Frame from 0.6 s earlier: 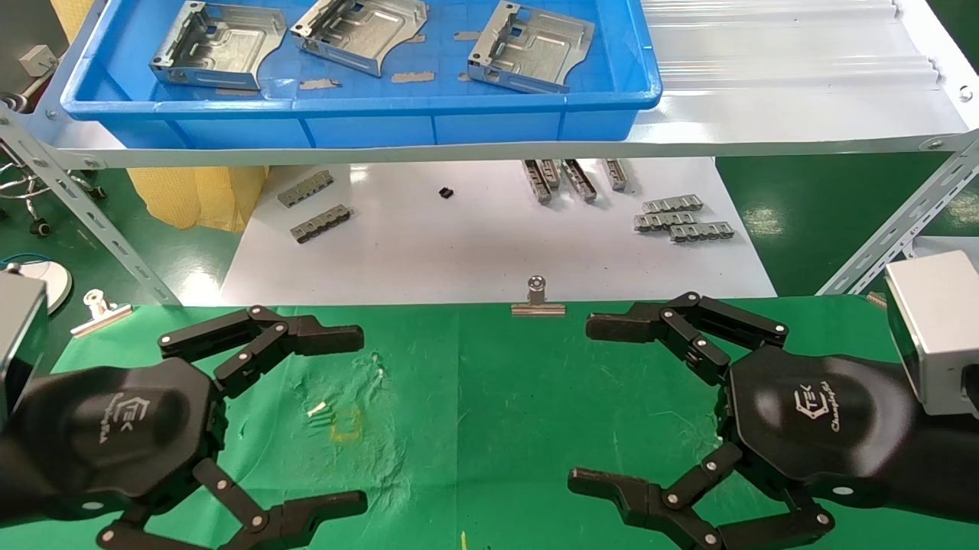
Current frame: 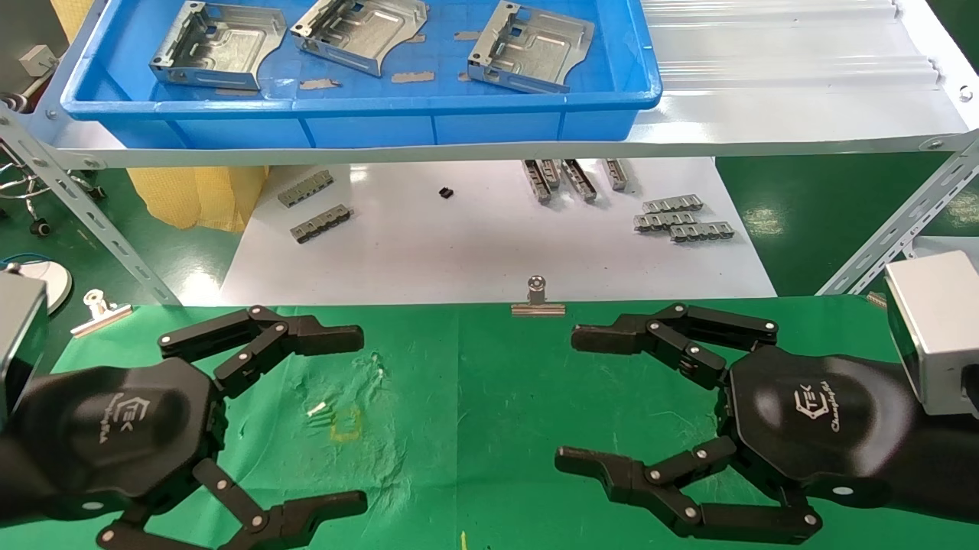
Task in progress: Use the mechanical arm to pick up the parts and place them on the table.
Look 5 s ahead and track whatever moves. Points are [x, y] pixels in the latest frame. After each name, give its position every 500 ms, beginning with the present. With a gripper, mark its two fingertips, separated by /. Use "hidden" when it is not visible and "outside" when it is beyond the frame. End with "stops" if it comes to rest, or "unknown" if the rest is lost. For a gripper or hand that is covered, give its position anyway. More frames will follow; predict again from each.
silver metal bracket: [361, 31] [361, 31] [361, 31] [361, 31] [361, 31] [361, 31] [361, 31] [363, 31] [371, 24] [402, 29] [400, 196]
robot's left gripper: [360, 485]/[358, 351] [360, 485]/[358, 351] [360, 485]/[359, 351] [383, 340]/[367, 227] [408, 4]/outside outside [365, 9]/outside [355, 8]/outside outside outside [400, 150]/[398, 137]
robot's right gripper: [619, 446]/[623, 348] [607, 418]/[610, 368] [604, 398]/[605, 385] [604, 394]/[604, 388] [604, 394]/[604, 388] [604, 394]/[604, 388] [605, 404]/[606, 380] [611, 430]/[614, 359] [624, 453]/[627, 345] [629, 460]/[631, 340] [629, 460]/[631, 340]

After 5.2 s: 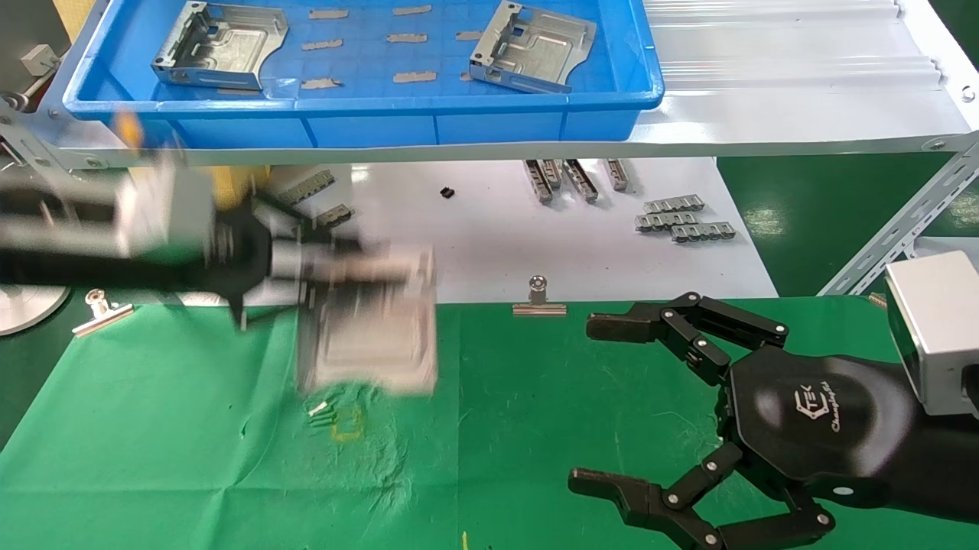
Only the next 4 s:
silver metal bracket: [367, 318] [349, 417] [346, 408] stops
robot's left gripper: [385, 261]/[385, 249] [364, 364]/[365, 354] [365, 361]/[366, 348] [377, 309]/[368, 277] [374, 316]/[358, 260] [369, 323]/[349, 253] [364, 344]/[345, 263] [360, 404]/[349, 301] [360, 502]/[360, 362]

